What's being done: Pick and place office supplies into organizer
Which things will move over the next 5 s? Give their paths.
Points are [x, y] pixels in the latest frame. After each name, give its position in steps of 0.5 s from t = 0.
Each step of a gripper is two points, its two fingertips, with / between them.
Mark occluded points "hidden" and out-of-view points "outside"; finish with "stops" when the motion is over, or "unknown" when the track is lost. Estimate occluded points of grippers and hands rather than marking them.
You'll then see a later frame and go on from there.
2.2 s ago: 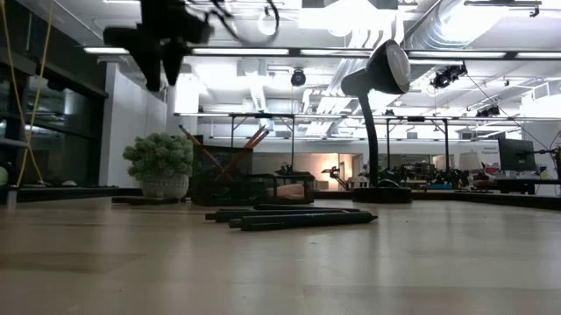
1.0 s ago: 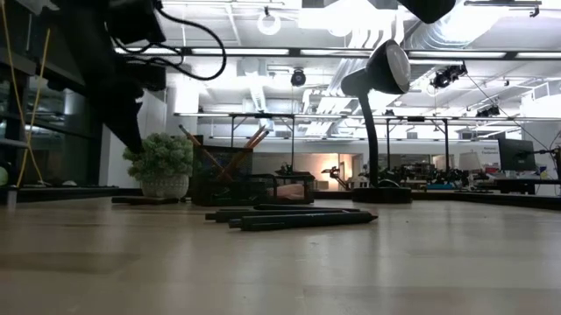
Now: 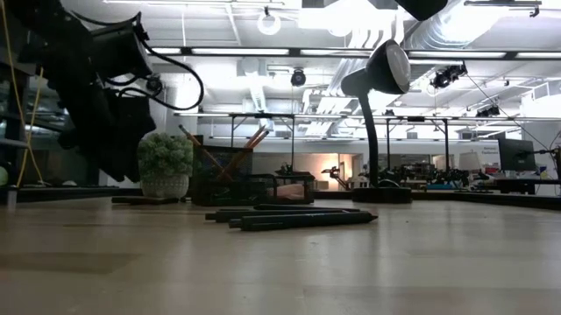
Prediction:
red-handled scissors: [153, 200] [153, 200] [155, 200] [157, 200] [157, 200] [156, 200] [150, 200] [136, 199] [128, 189] [143, 143] [159, 107]
robot's left gripper: [124, 179]/[138, 180] [139, 180]/[154, 178] [126, 197]/[141, 197] [138, 187]/[153, 187] [144, 185]/[159, 184] [141, 187]/[156, 187] [138, 203]/[153, 205] [132, 205]/[134, 206] [112, 190]/[114, 190] [116, 154]/[118, 154] [126, 101]/[127, 102]

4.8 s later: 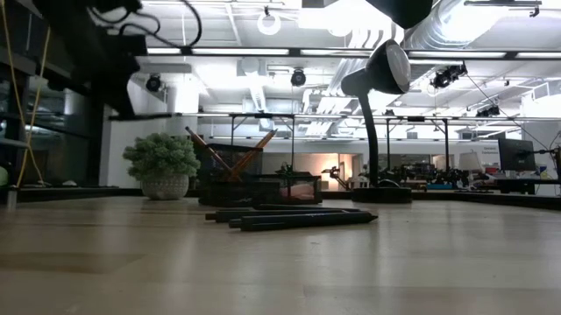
red-handled scissors: [153, 116] [168, 95] [178, 101] [188, 106] [198, 109] [209, 111] [214, 119] [214, 133] [216, 137] stops
robot's left gripper: [130, 117]/[132, 117] [137, 88]/[137, 89] [159, 89]/[157, 90] [172, 85]/[170, 87] [187, 83]/[184, 85] [202, 83]/[200, 85] [207, 94]/[204, 96] [215, 101]/[202, 109] [218, 88]/[200, 99] [226, 66]/[211, 79] [235, 15]/[229, 22]

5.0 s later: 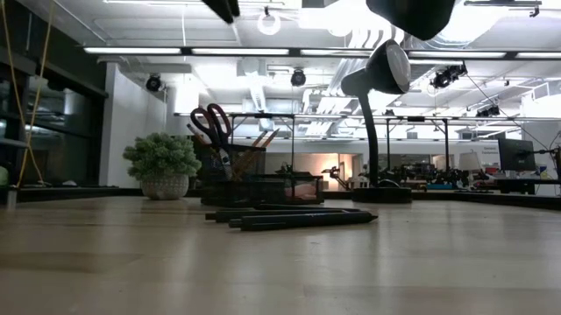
robot's left gripper: [235, 15]/[229, 22] outside outside outside outside outside outside outside stops
robot's right gripper: outside [388, 48]/[388, 52] outside [387, 10]/[387, 10] [311, 30]/[311, 30] [311, 29]/[311, 29] [341, 19]/[341, 19] [387, 50]/[387, 50] [427, 52]/[427, 52] [453, 58]/[453, 58] [451, 59]/[451, 59]

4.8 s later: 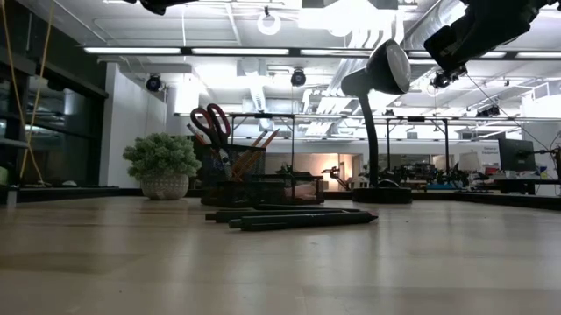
robot's right gripper: [453, 58]/[453, 58] [451, 58]/[451, 59] [414, 58]/[414, 58] [341, 67]/[342, 73] [324, 119]/[334, 126] [323, 149]/[343, 153] [333, 176]/[350, 177] [335, 196]/[353, 194] [346, 213]/[363, 210] [343, 212]/[354, 210] [346, 220]/[357, 218]

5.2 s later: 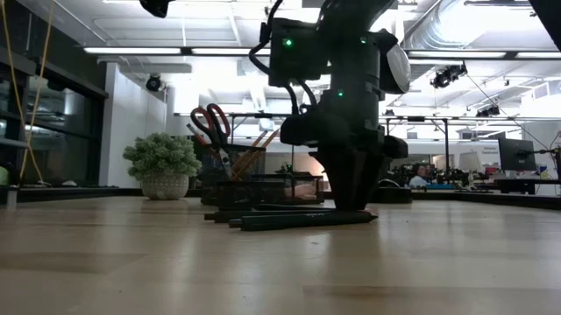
pink eraser: [356, 211] [333, 192] [298, 163] [263, 136] [258, 138] [257, 145] [256, 152] [258, 167] [264, 188] stops
robot's right gripper: [353, 228]/[365, 225] [327, 199]/[332, 199] [302, 167]/[306, 166] [258, 134]/[257, 131] [257, 138]/[253, 135] [255, 153]/[251, 150] [255, 155]/[251, 152] [266, 159]/[262, 155] [260, 153]/[256, 149] [268, 129]/[270, 129] [295, 127]/[300, 130]

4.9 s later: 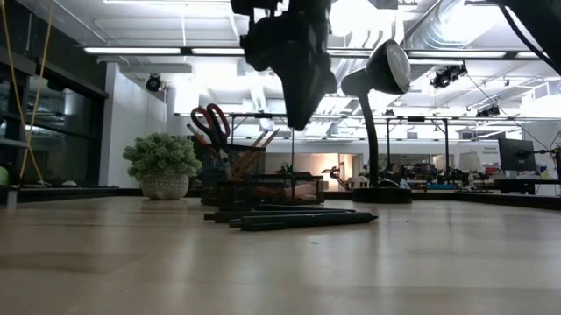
robot's left gripper: outside outside outside outside outside [201, 13]/outside [204, 33]/[197, 18] [204, 34]/[197, 22] [203, 45]/[199, 37] [199, 54]/[195, 51] [200, 53]/[196, 52]
robot's right gripper: [294, 128]/[299, 131] [332, 126]/[336, 128] [355, 122]/[357, 120] [404, 95]/[405, 93] [429, 73]/[428, 75] [426, 62]/[424, 68] [386, 66]/[390, 74] [371, 69]/[377, 77] [377, 67]/[380, 75] [395, 77]/[396, 83] [394, 80]/[394, 81]

